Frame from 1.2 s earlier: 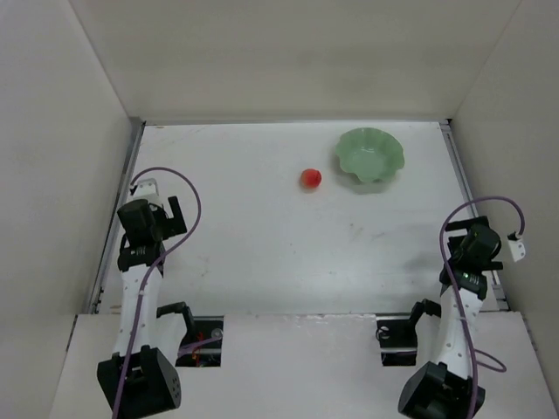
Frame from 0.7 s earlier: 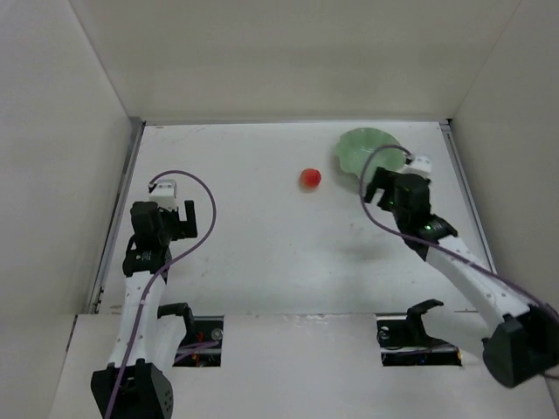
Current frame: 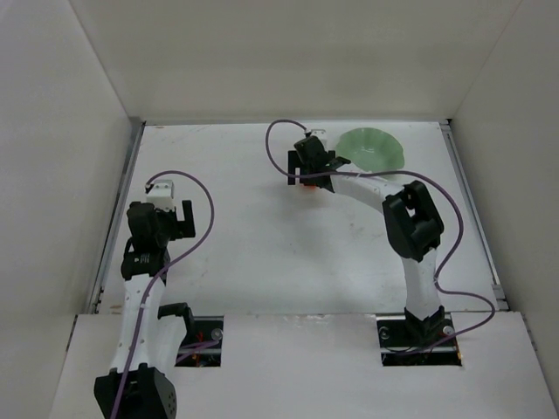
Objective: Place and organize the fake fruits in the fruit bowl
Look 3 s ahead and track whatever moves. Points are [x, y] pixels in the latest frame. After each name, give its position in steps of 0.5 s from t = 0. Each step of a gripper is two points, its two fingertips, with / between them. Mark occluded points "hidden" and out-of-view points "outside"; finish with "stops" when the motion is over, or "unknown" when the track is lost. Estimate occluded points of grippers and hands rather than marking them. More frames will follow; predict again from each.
red fake fruit: [311, 178] [309, 179] hidden hidden [368, 163] stops
left gripper: [187, 201]/[150, 204] [184, 201]/[148, 204] [184, 201]/[148, 204] [186, 202]/[150, 205] [185, 203]/[149, 208] [179, 201]/[145, 210] [176, 199]/[142, 210]
right gripper: [292, 184]/[328, 183] [297, 181]/[322, 181] [316, 156]/[339, 161] [343, 153]/[371, 163] [396, 179]/[419, 203] [441, 215]/[453, 254] [440, 223]/[450, 262]

